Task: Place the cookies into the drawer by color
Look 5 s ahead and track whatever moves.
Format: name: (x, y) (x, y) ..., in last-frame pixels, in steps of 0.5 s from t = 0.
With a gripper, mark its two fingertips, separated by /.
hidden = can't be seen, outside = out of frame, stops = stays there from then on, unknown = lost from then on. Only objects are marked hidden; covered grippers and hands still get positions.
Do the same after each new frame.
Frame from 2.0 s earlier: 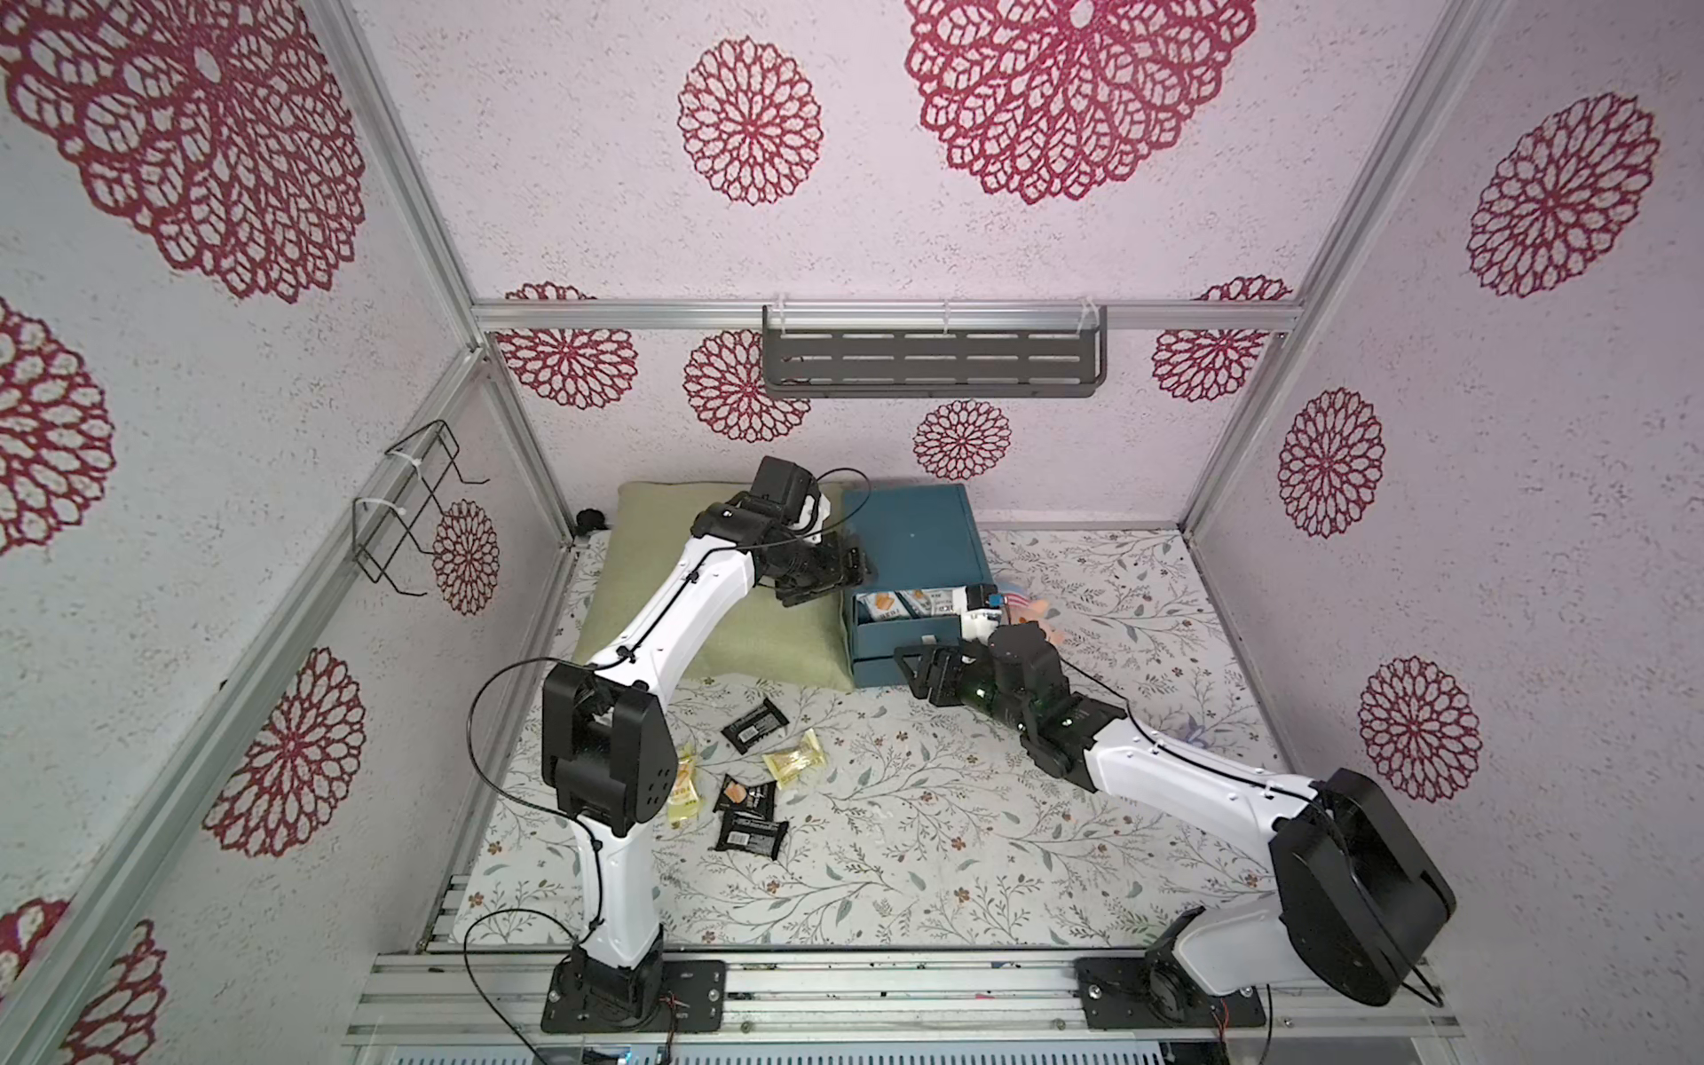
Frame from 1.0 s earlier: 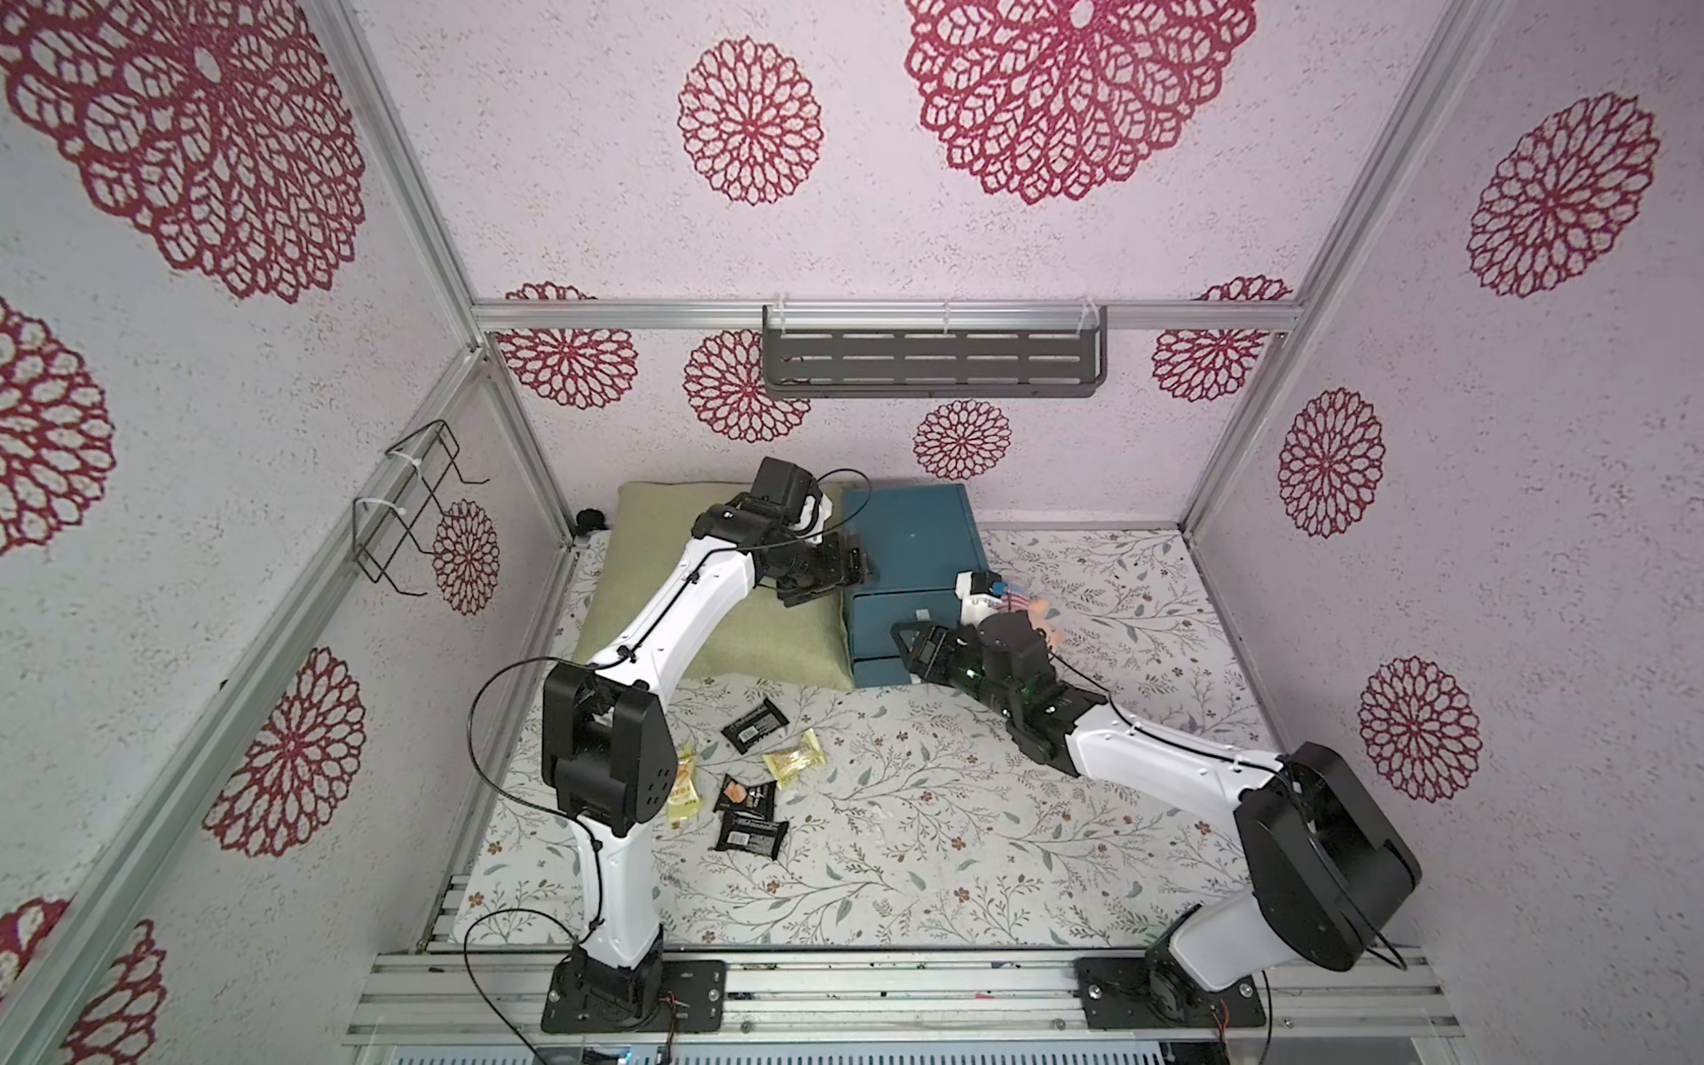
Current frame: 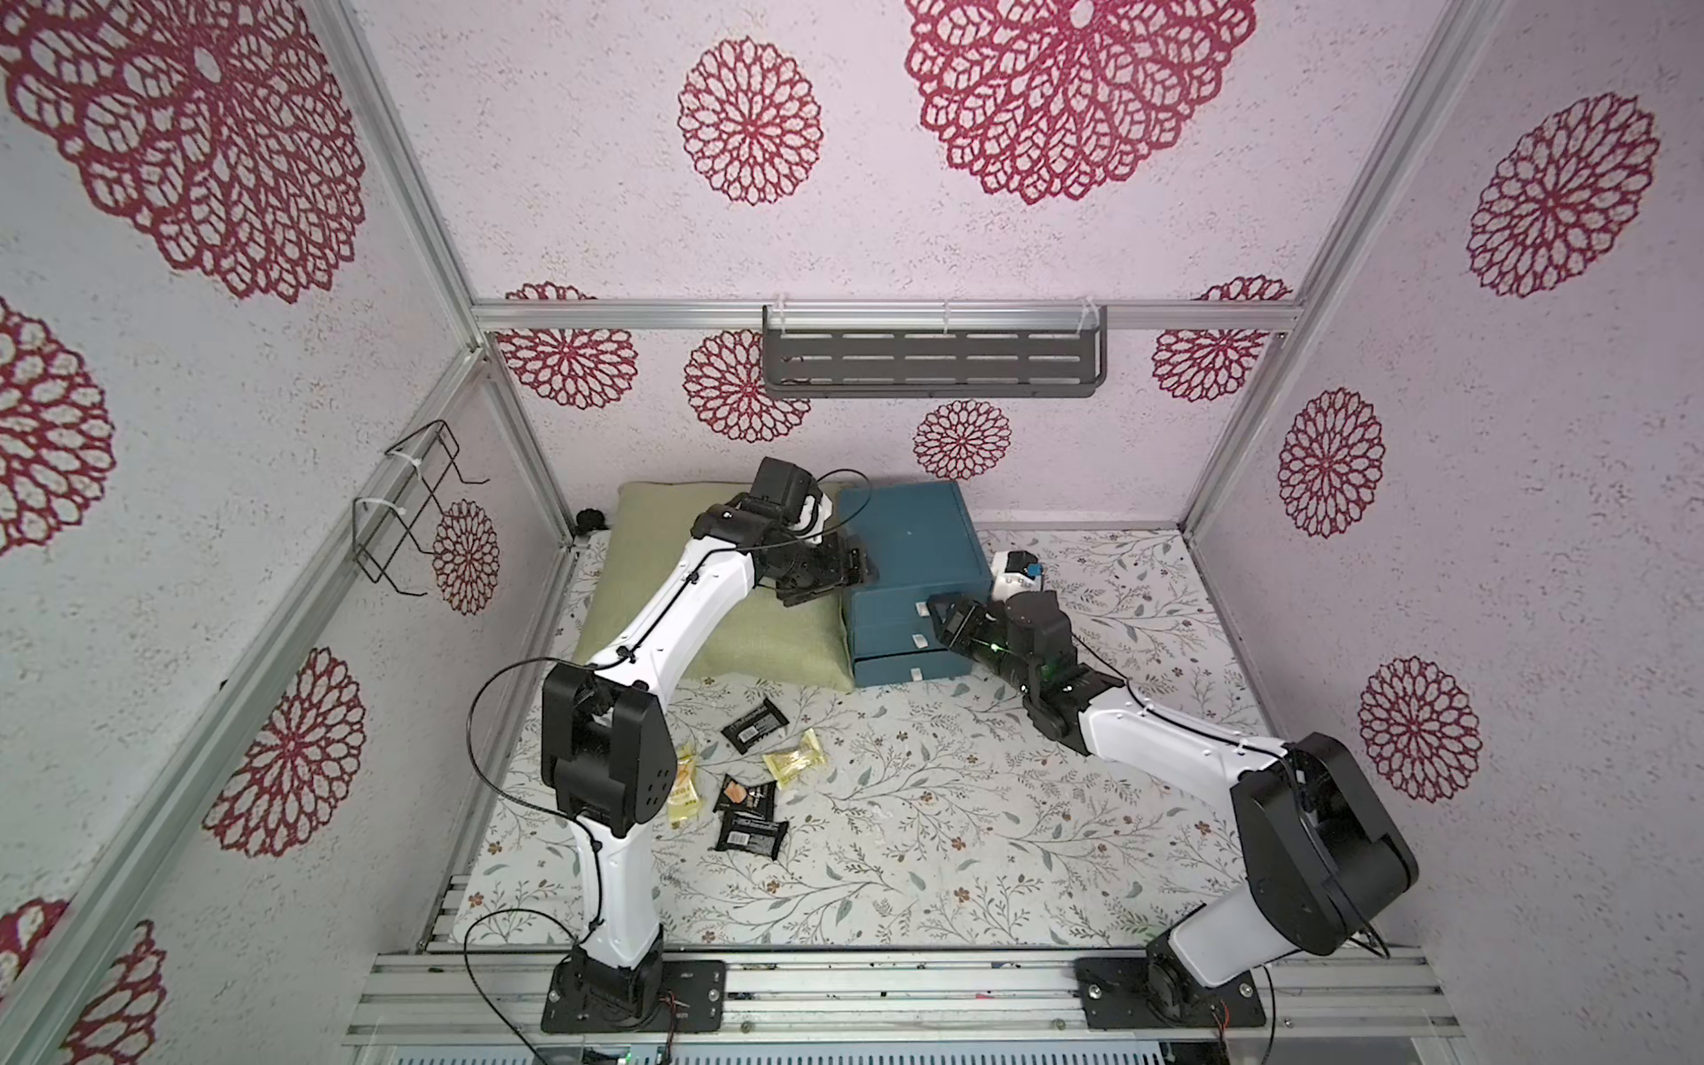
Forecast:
teal drawer: (916, 644) (916, 644) (916, 644) (916, 644) (916, 644) (920, 652) (924, 660) (929, 673) stops
robot's left gripper: (826, 589)/(875, 575) (821, 592)/(877, 576) (821, 592)/(877, 576) (820, 593)/(876, 576) (819, 593)/(875, 576) (819, 593)/(875, 576) (818, 592)/(874, 576) (817, 592)/(874, 576) (817, 592)/(874, 576) (794, 595)/(855, 578) (745, 681)/(805, 656)
robot's right gripper: (931, 599)/(950, 607) (932, 631)/(951, 644) (920, 636)/(935, 649) (914, 635)/(923, 645) (918, 639)/(918, 640) (923, 666)/(923, 667) (928, 705)/(929, 706) (933, 728)/(934, 728) (934, 732)/(941, 735) (929, 726)/(959, 735) (937, 770)/(983, 764)

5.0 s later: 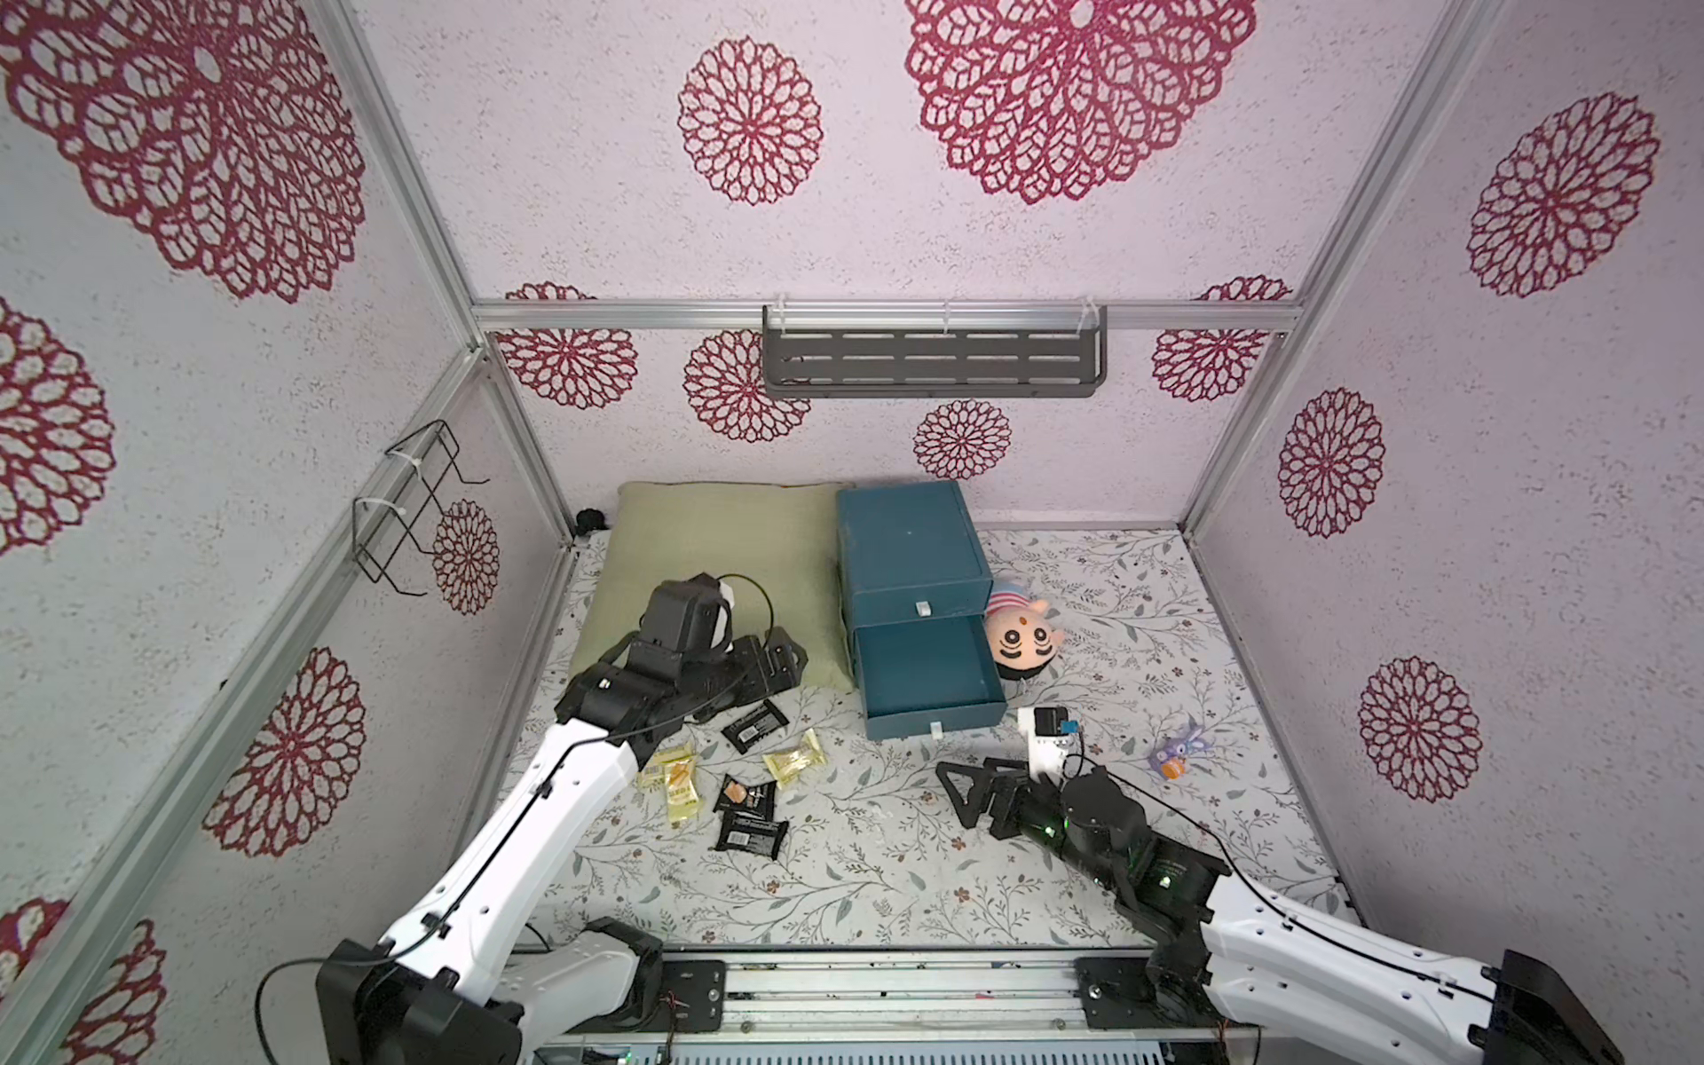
black cookie packet: (751, 836) (751, 836) (751, 836) (788, 835) (825, 833) (825, 833) (825, 833) (829, 831) (833, 827) (847, 809) (863, 785)
robot's left gripper: (745, 681)/(805, 656) (717, 772)/(773, 735) (719, 831)/(779, 797) (750, 830)/(809, 799) (799, 830)/(855, 803) (777, 808)/(832, 777) (726, 801)/(781, 764) (712, 811)/(768, 774) (708, 811)/(765, 773) (696, 814)/(753, 775) (694, 817)/(751, 778)
robot's right gripper: (937, 770)/(983, 764) (908, 823)/(955, 801) (889, 825)/(935, 798) (877, 825)/(919, 799) (861, 850)/(897, 816) (837, 851)/(867, 807) (810, 853)/(833, 803) (809, 861)/(821, 828) (824, 852)/(836, 824) (830, 813)/(846, 787) (865, 717)/(886, 696)

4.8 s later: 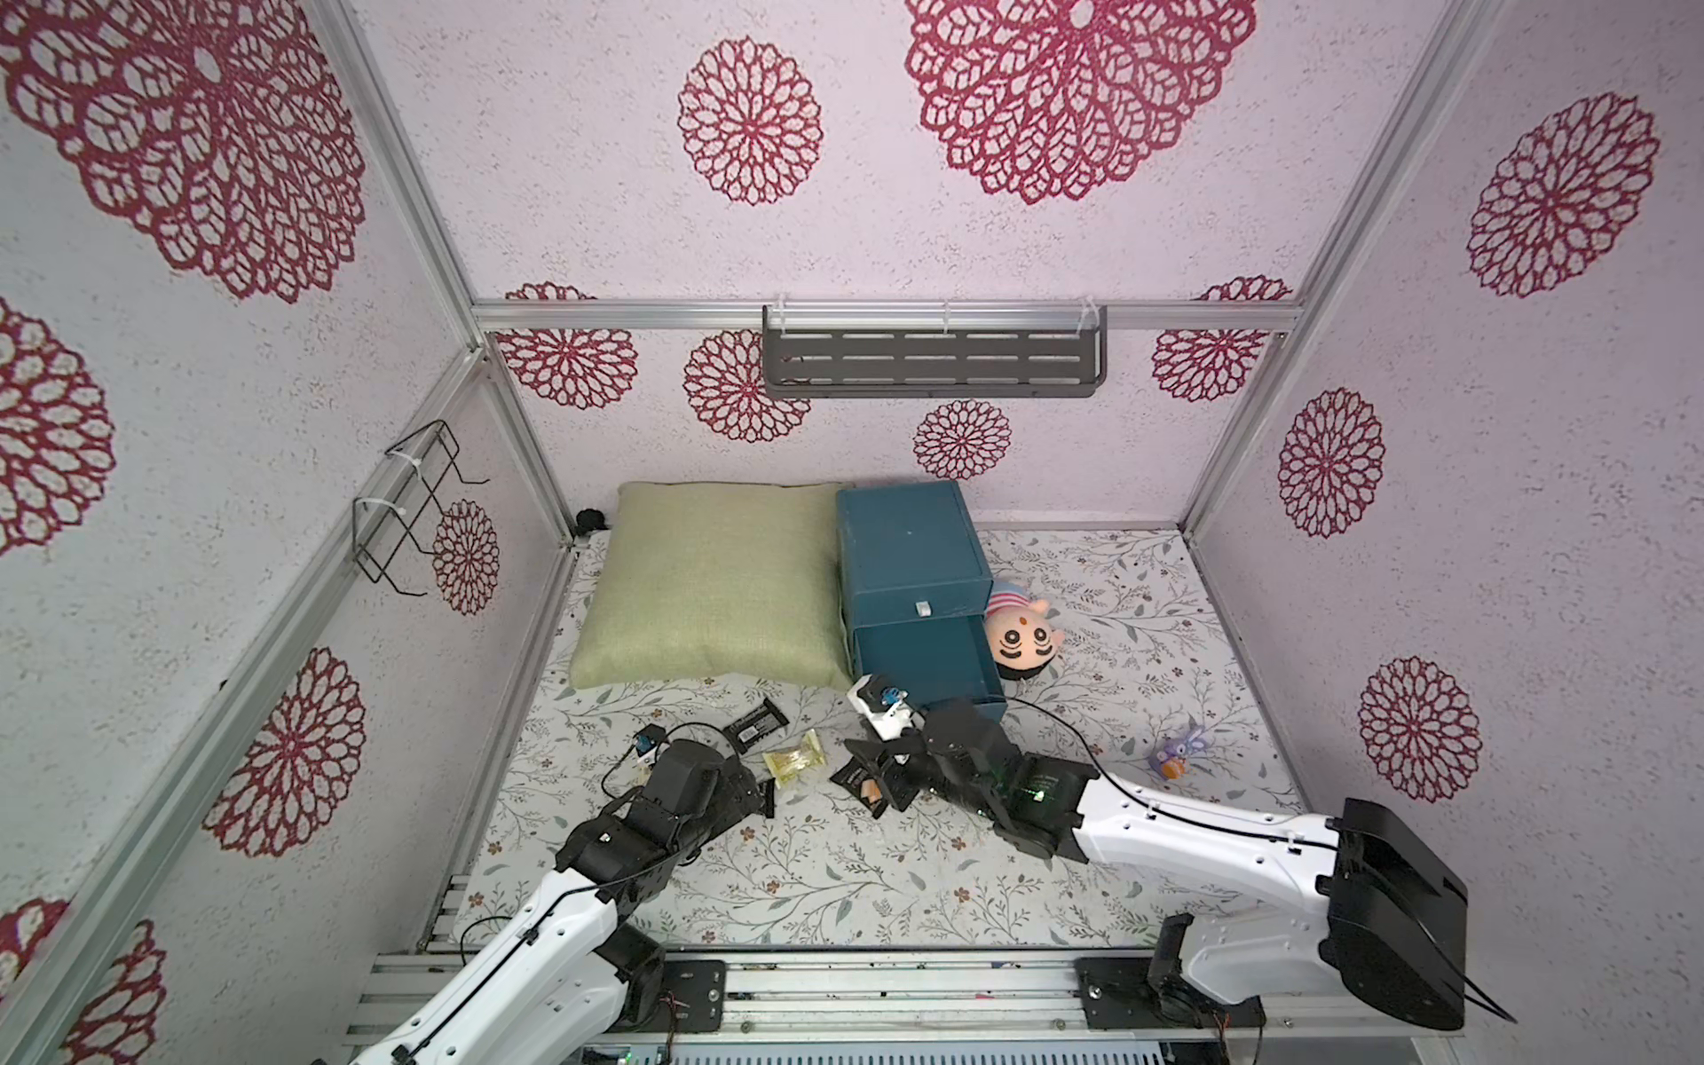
black cookie packet: (863, 785) (863, 785) (860, 785) (857, 784) (855, 783) (855, 785) (852, 753) (893, 706) (939, 668) (956, 672) (961, 682)
robot's left gripper: (694, 816)/(751, 777) (694, 818)/(751, 779) (696, 819)/(753, 780) (696, 819)/(753, 780) (697, 816)/(755, 777) (697, 815)/(754, 776) (689, 811)/(746, 771) (689, 812)/(745, 772) (691, 810)/(748, 771) (695, 797)/(753, 760) (719, 770)/(775, 739)
robot's right gripper: (847, 743)/(864, 724) (858, 799)/(884, 761) (881, 857)/(924, 801) (872, 838)/(917, 794) (855, 813)/(881, 788) (858, 815)/(880, 792) (857, 786)/(880, 763) (898, 729)/(924, 711) (939, 684)/(966, 672) (946, 670)/(988, 657) (945, 673)/(997, 655)

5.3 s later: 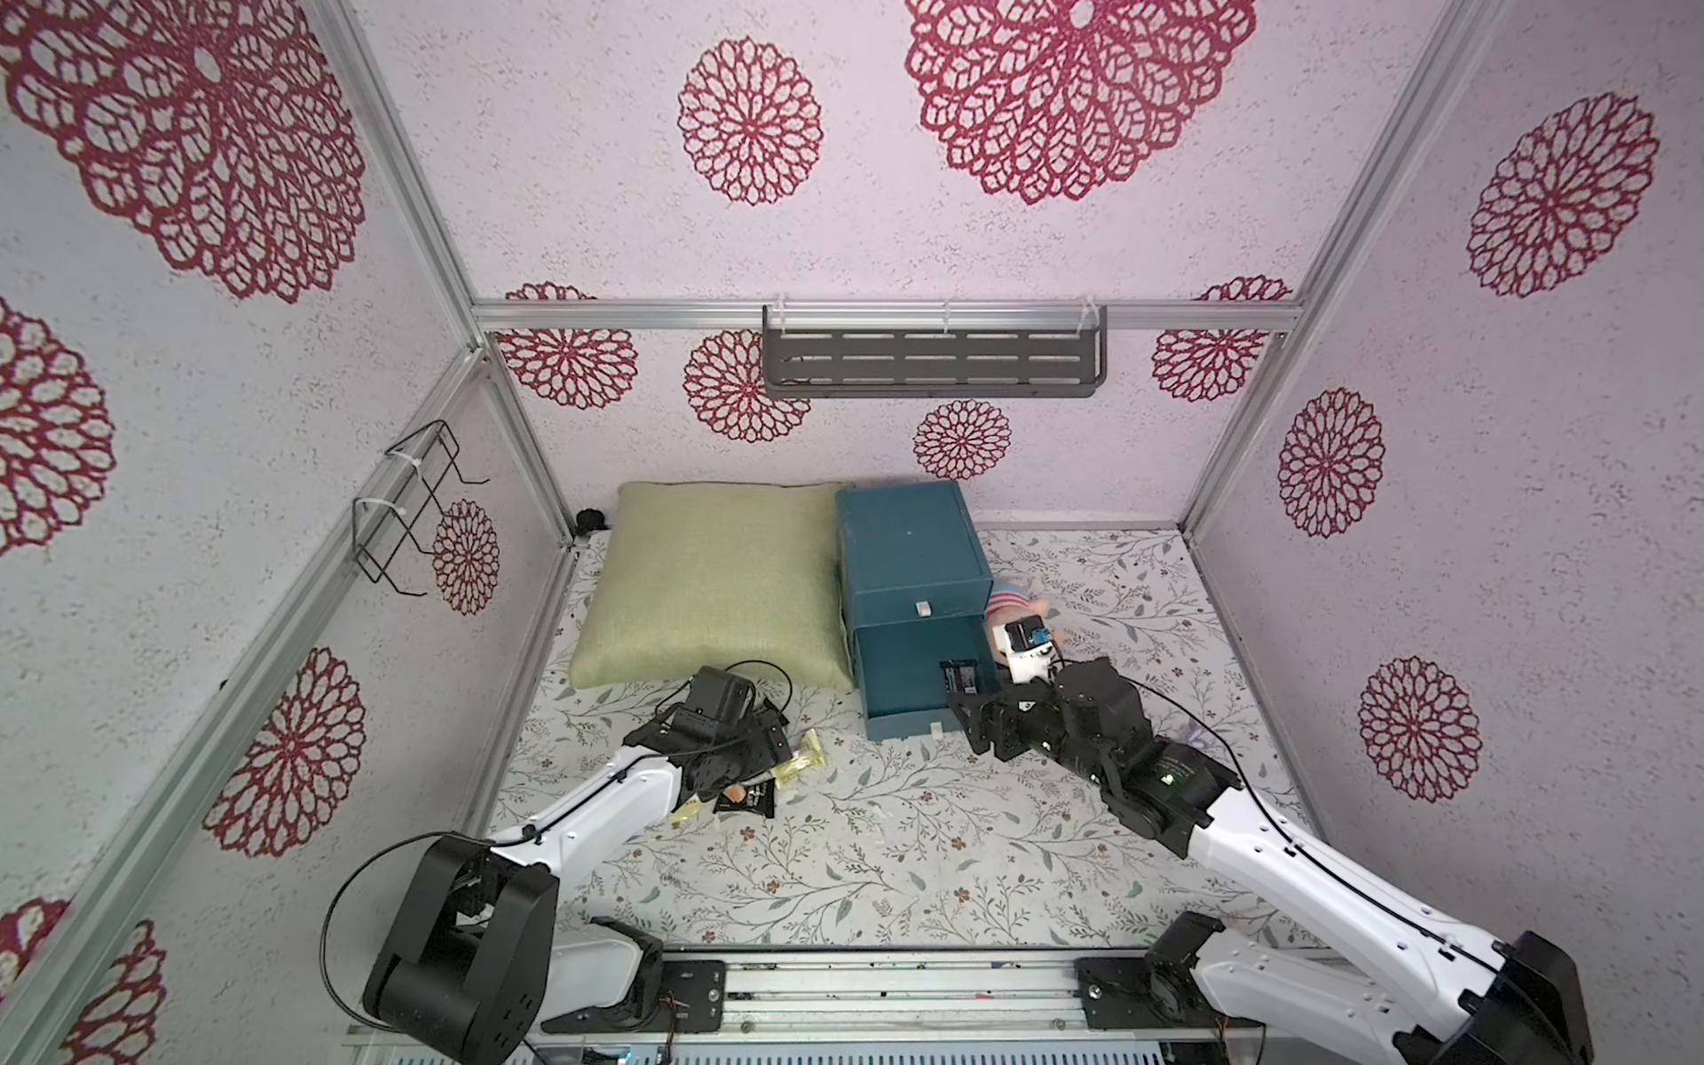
black cookie packet: (745, 796) (745, 809) (762, 844) (762, 852) (773, 854) (777, 855) (777, 855) (780, 855) (799, 858) stops
robot's left gripper: (732, 770)/(785, 742) (744, 788)/(795, 759) (764, 818)/(818, 791) (759, 829)/(813, 801) (809, 822)/(861, 799) (790, 793)/(848, 771) (721, 837)/(779, 803) (748, 859)/(800, 822) (774, 842)/(824, 806) (718, 831)/(771, 792) (706, 835)/(761, 796)
robot's right gripper: (949, 697)/(997, 677) (942, 731)/(984, 706) (933, 743)/(974, 715) (908, 785)/(944, 750) (903, 788)/(941, 753) (902, 814)/(937, 776) (855, 879)/(889, 817) (833, 908)/(857, 831) (835, 905)/(861, 831) (819, 901)/(843, 838) (795, 892)/(815, 847)

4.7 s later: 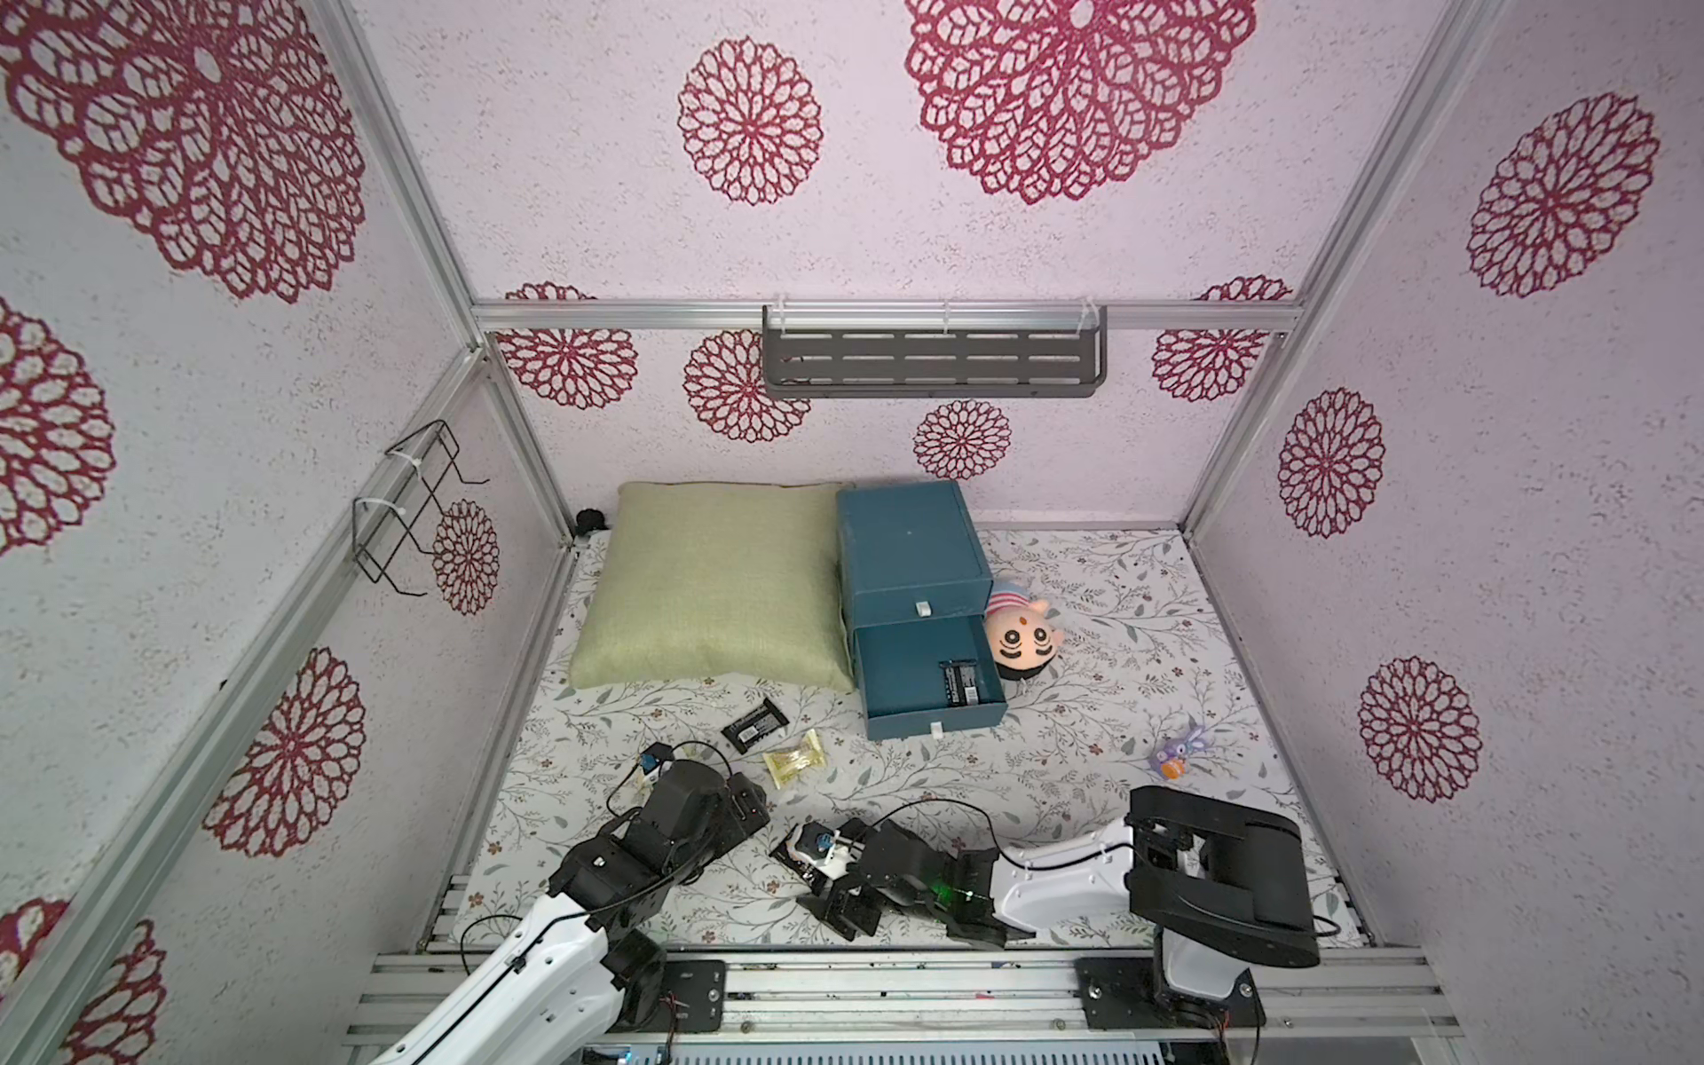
black cookie packet: (801, 855) (799, 852) (809, 839) (817, 809) (900, 695) (940, 663) (926, 690) stops
yellow cookie packet: (793, 759) (793, 759) (793, 759) (793, 759) (793, 759) (793, 759) (793, 759) (793, 759) hidden hidden (833, 735)
robot's left gripper: (708, 834)/(762, 794) (706, 835)/(761, 796) (705, 835)/(760, 795) (697, 834)/(752, 793) (697, 829)/(753, 789) (713, 821)/(768, 783) (731, 815)/(784, 777) (749, 814)/(801, 778) (768, 784)/(823, 753) (798, 726)/(854, 705) (734, 701)/(792, 679)
robot's right gripper: (800, 902)/(823, 843) (794, 881)/(811, 847) (800, 866)/(814, 840) (817, 828)/(833, 805) (888, 717)/(909, 701) (922, 681)/(954, 666) (910, 694)/(961, 667) (941, 727)/(998, 699) (951, 741)/(1007, 716) (953, 749)/(1010, 722) (950, 755)/(1004, 729)

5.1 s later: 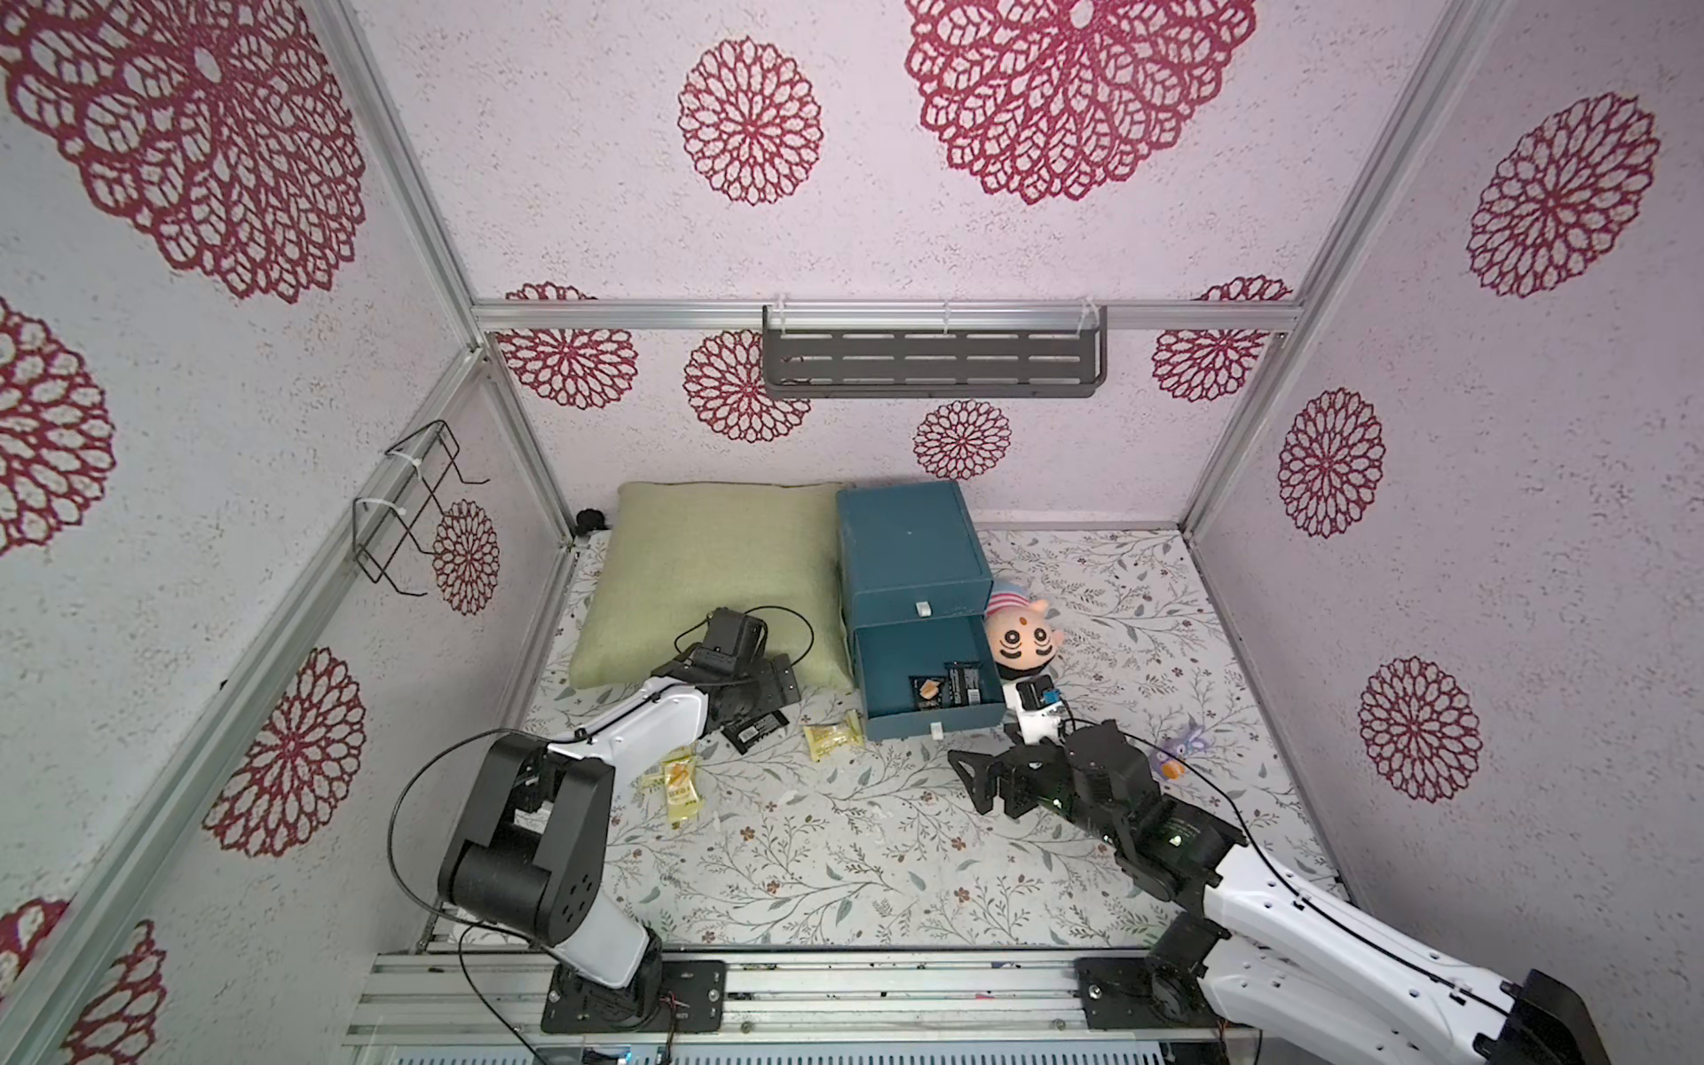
black cookie packet: (754, 724) (754, 724) (754, 724) (754, 724) (763, 768) (772, 812) (812, 841) stops
robot's left gripper: (731, 703)/(790, 682) (719, 738)/(780, 718) (709, 734)/(770, 713) (733, 714)/(775, 705) (740, 740)/(767, 734) (764, 791)/(793, 782) (831, 811)/(861, 802) (788, 785)/(840, 766) (726, 799)/(786, 768) (716, 810)/(775, 778) (714, 813)/(772, 780)
robot's right gripper: (950, 756)/(1005, 730) (950, 755)/(1004, 729) (948, 763)/(1001, 736) (951, 762)/(1005, 736) (952, 763)/(1005, 737) (952, 771)/(1004, 745) (945, 771)/(994, 746) (921, 811)/(960, 775) (869, 865)/(900, 806) (838, 875)/(863, 808) (805, 871)/(819, 818)

